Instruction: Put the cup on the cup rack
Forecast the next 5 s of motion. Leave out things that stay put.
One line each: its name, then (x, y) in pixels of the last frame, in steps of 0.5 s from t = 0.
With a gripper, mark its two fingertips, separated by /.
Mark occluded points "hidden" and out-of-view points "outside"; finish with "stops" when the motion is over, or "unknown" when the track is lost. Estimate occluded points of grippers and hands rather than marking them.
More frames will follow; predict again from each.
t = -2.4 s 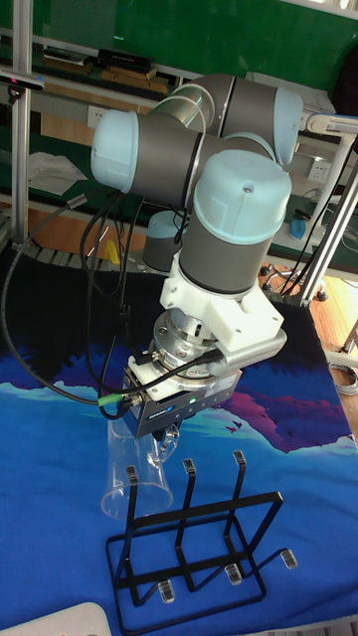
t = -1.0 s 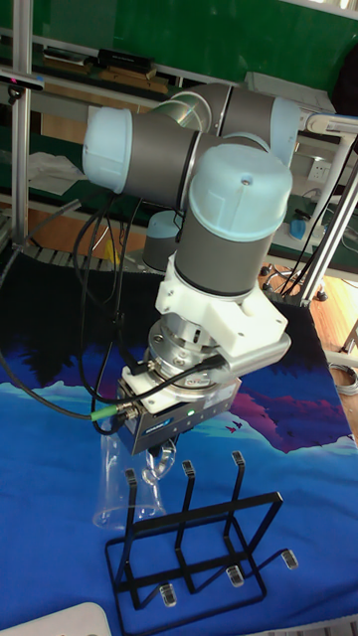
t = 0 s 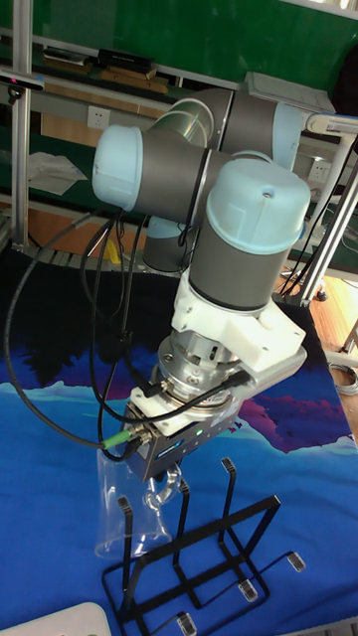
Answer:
clear glass cup with handle: (134, 500) (132, 503) (130, 505) (127, 507) (128, 509) (127, 515) (119, 529) (111, 543) (105, 549) (102, 552) (101, 554)
black metal cup rack: (191, 567) (191, 569) (190, 571) (188, 572) stops
robot gripper: (158, 482)/(168, 477) (157, 485)/(167, 480) (156, 487)/(166, 483) (154, 488)/(165, 484) (153, 486)/(164, 483) (150, 493)/(161, 489) (145, 514)/(155, 508) (139, 535)/(148, 527) (137, 549)/(146, 541) (138, 557)/(147, 548) (140, 561)/(149, 551)

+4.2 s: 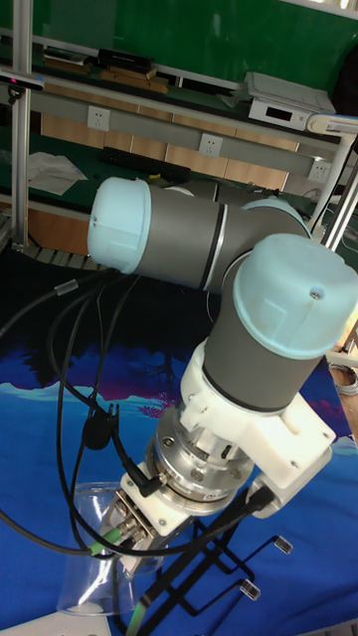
clear glass cup with handle: (102, 551) (102, 553) (102, 555) (103, 556) (104, 558) (104, 559) (104, 560) (104, 561) stops
robot gripper: (136, 554)/(145, 545) (139, 558)/(148, 549) (141, 561)/(150, 551) (143, 562)/(152, 552) (146, 563)/(154, 553) (145, 567)/(158, 551) (140, 576)/(165, 544) (138, 566)/(169, 531) (138, 551)/(173, 515) (137, 536)/(177, 500) (136, 521)/(181, 485)

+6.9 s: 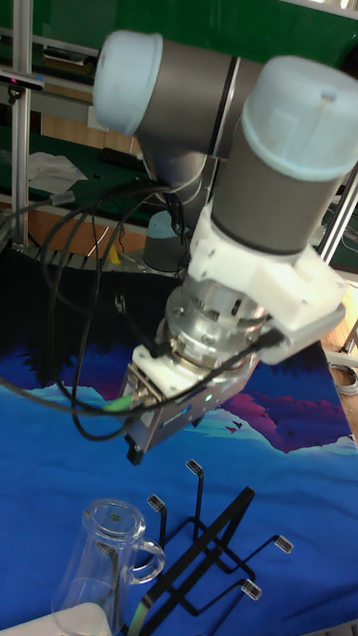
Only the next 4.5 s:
robot gripper: (134, 463)/(195, 426) (148, 449)/(205, 422) (162, 435)/(215, 419) (171, 425)/(217, 419) (171, 426)/(207, 426) (157, 440)/(181, 442) (144, 455)/(156, 457) (141, 454)/(151, 456) (142, 448)/(152, 450) (143, 445)/(152, 448)

